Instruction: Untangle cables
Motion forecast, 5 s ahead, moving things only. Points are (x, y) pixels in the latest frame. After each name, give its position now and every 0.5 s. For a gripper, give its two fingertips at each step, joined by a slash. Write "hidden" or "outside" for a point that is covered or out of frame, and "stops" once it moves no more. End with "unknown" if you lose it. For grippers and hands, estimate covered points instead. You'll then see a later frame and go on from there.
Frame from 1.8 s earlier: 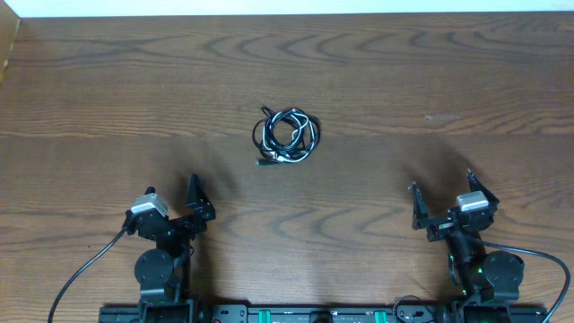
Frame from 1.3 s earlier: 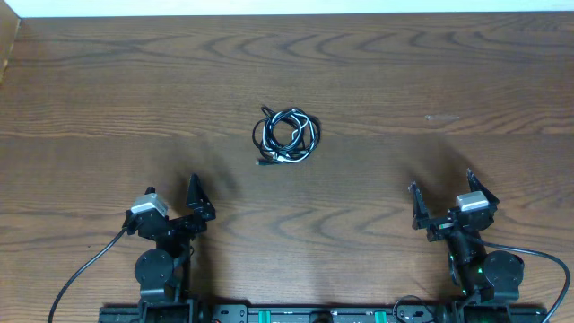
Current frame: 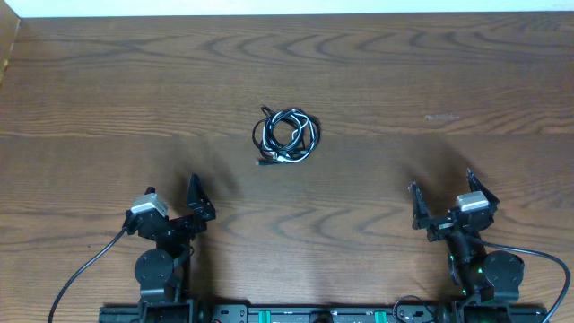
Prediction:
robot's left gripper: (154, 189)/(195, 178) (154, 189)/(195, 178) (154, 189)/(195, 178) (154, 189)/(195, 178) (154, 189)/(195, 178) (156, 188)/(196, 178) (163, 177)/(207, 172) (159, 162)/(207, 156) (171, 123)/(220, 122) (215, 111)/(255, 116) (266, 105)/(295, 114)
robot's right gripper: (414, 186)/(464, 175) (414, 186)/(464, 175) (414, 186)/(464, 175) (414, 186)/(464, 175) (414, 186)/(464, 175) (413, 185)/(464, 172) (402, 190)/(450, 169) (402, 166)/(448, 140) (403, 136)/(444, 114) (399, 133)/(439, 116) (398, 129)/(436, 116)

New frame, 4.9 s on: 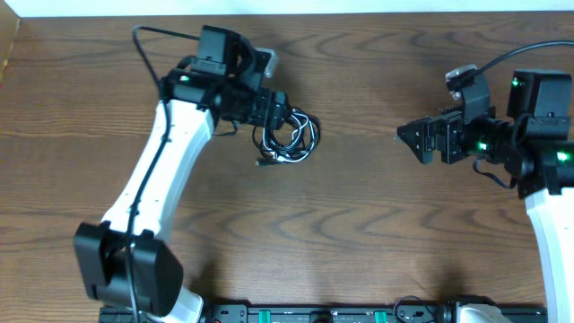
black cable: (285, 135) (285, 135) (285, 135) (286, 133) (288, 118) (289, 111) (285, 115) (284, 113) (282, 112) (285, 113) (301, 120)
white cable: (288, 137) (288, 137) (288, 137) (289, 132) (293, 108) (294, 99) (291, 107) (289, 105) (283, 102) (295, 104) (322, 116)
robot's left gripper: (259, 104)/(290, 112) (279, 123)/(303, 131) (286, 138)/(297, 142) (291, 141)/(293, 142) (287, 82)/(288, 83) (282, 67)/(284, 67) (282, 67)/(284, 67) (282, 68)/(284, 68) (282, 68)/(284, 69) (282, 71)/(283, 71) (264, 82)/(266, 82)
robot's right gripper: (399, 129)/(438, 115) (394, 124)/(432, 113) (394, 122)/(432, 111) (394, 122)/(432, 111) (382, 102)/(417, 93) (353, 93)/(383, 86) (326, 86)/(344, 85) (301, 86)/(314, 87) (301, 85)/(311, 86) (318, 107)/(318, 107) (377, 119)/(377, 119)

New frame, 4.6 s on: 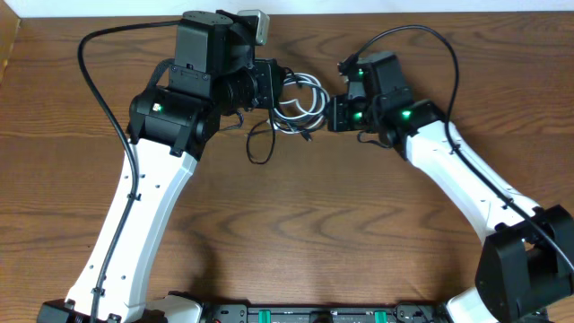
black cable: (286, 113) (305, 122) (295, 127) (232, 141) (225, 145) (252, 147) (265, 159) (291, 178) (295, 174) stops
white cable: (298, 105) (329, 118) (328, 122) (232, 134) (210, 130) (254, 132) (268, 138) (302, 150) (309, 149) stops
robot's left gripper: (281, 72)/(282, 72) (260, 86)/(261, 85) (225, 100)/(227, 100) (182, 99)/(184, 99) (215, 99)/(217, 99) (269, 119)/(270, 119) (315, 146)/(316, 146) (332, 142)/(345, 148) (289, 123)/(314, 129) (281, 134)/(303, 141) (285, 159)/(294, 163)
robot's right gripper: (325, 110)/(325, 110) (383, 124)/(383, 124) (399, 133)/(399, 133) (434, 133)/(434, 133) (415, 125)/(415, 125) (413, 125)/(413, 125) (413, 125)/(413, 125) (440, 122)/(440, 122) (427, 119)/(436, 122) (419, 119)/(432, 123) (419, 120)/(432, 124)

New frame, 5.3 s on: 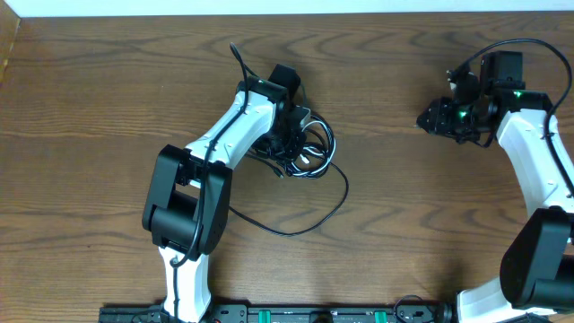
black cable: (294, 171) (287, 163) (280, 154) (283, 149) (285, 146) (374, 101) (452, 94) (359, 99) (350, 138) (355, 157) (358, 156)
white cable: (309, 149) (298, 150) (288, 152) (294, 143) (299, 139) (369, 107) (431, 114) (324, 127) (329, 162) (339, 173) (339, 173)
robot's left gripper: (289, 161)/(290, 161) (291, 133)/(292, 134) (293, 102)/(294, 103) (291, 90)/(293, 91) (296, 95)/(297, 95) (237, 105)/(239, 105) (218, 100)/(220, 100) (207, 99)/(209, 98) (209, 99)/(211, 99) (220, 101)/(222, 101) (282, 116)/(286, 116)
robot's right gripper: (418, 120)/(432, 124) (389, 113)/(401, 115) (335, 108)/(346, 106) (324, 108)/(337, 103) (329, 99)/(329, 99) (455, 55)/(455, 55) (396, 59)/(396, 59) (397, 21)/(397, 21) (373, 78)/(373, 78) (401, 79)/(401, 79) (414, 88)/(414, 88)

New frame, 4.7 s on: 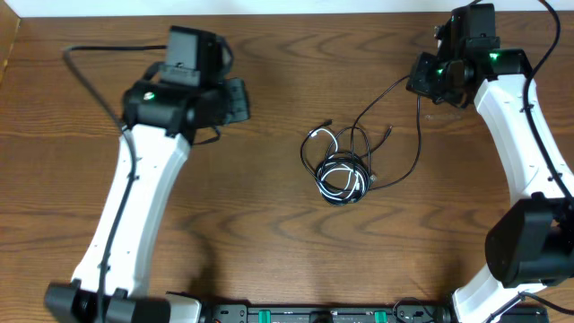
black cable: (357, 156) (360, 156) (360, 156) (360, 156) (361, 156) (364, 155) (345, 136) (321, 113) (319, 113) (316, 112) (314, 112)
white cable: (339, 173) (339, 173) (339, 173) (339, 173) (339, 173) (342, 172) (317, 149) (284, 119) (277, 121) (269, 122) (262, 124)
robot's left gripper: (242, 102)/(244, 102) (307, 133)/(319, 138) (334, 161)/(345, 169) (333, 165)/(344, 173) (332, 167)/(343, 176) (335, 168)/(338, 170) (308, 143)/(309, 143) (268, 107)/(270, 108) (240, 105)/(241, 105) (235, 109)/(236, 109) (232, 106)/(233, 107)
robot's right gripper: (411, 83)/(411, 83) (425, 89)/(425, 89) (428, 90)/(428, 91) (428, 91)/(429, 91) (428, 91)/(429, 91) (428, 91)/(429, 91) (428, 91)/(429, 92) (434, 96)/(435, 96) (454, 101)/(455, 102) (460, 113)/(461, 113) (480, 109)/(482, 110)

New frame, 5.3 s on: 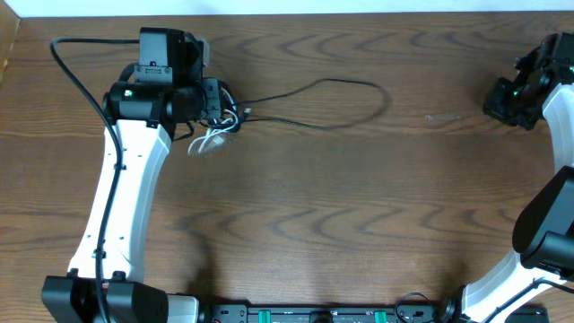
black cable: (267, 107) (303, 104) (311, 108) (316, 106) (309, 103) (309, 102) (305, 102) (303, 105) (302, 108) stops
white cable: (216, 124) (252, 118) (272, 120) (282, 121) (283, 119) (284, 113) (281, 111) (278, 115) (276, 120) stops
robot's left gripper: (212, 97)/(214, 97) (247, 98)/(248, 98) (265, 97)/(266, 97) (276, 94)/(277, 94) (273, 89)/(274, 88) (273, 81)/(274, 80) (273, 80)/(274, 79) (274, 83)/(275, 83) (278, 91)/(279, 91) stops
robot's right gripper: (484, 108)/(489, 110) (423, 92)/(438, 96) (355, 82)/(370, 80) (331, 88)/(345, 87) (321, 89)/(335, 89) (312, 87)/(326, 86) (303, 99)/(314, 96) (298, 111)/(306, 97) (310, 94)/(320, 75) (289, 125)/(295, 107) (285, 129)/(286, 116)

